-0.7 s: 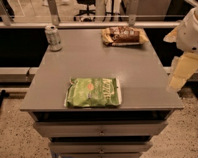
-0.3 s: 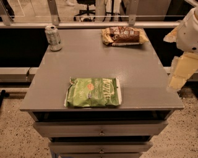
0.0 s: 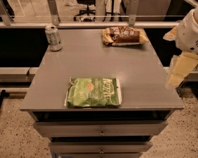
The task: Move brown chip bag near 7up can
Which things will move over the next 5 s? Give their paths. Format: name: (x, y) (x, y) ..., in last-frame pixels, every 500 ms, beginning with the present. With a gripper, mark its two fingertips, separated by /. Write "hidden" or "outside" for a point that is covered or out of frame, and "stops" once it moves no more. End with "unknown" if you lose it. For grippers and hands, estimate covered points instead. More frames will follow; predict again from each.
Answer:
brown chip bag: (124, 36) (124, 36) (124, 36) (124, 36) (124, 36) (124, 36) (124, 36) (124, 36) (123, 36) (121, 34) (118, 32)
robot gripper: (169, 87)/(164, 38) (160, 72)/(159, 28) (151, 62)/(154, 22) (141, 54)/(147, 17) (135, 50)/(143, 18) (132, 49)/(141, 21) (129, 47)/(139, 24) (130, 42)/(136, 27) (131, 36)/(134, 31) (130, 30)/(132, 26) (128, 29)/(130, 25)

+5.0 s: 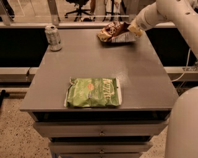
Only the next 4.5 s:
brown chip bag: (118, 32) (111, 30) (104, 28) (96, 27) (89, 28) (84, 29) (80, 31) (80, 34) (80, 37) (80, 39)
robot gripper: (128, 29)/(130, 25) (119, 26)/(121, 22) (110, 23)/(113, 19) (102, 21)/(104, 17) (95, 21)/(98, 17) (90, 22)/(93, 18) (87, 22)/(90, 18) (85, 28)/(94, 14) (83, 34)/(98, 9) (82, 37)/(101, 6)

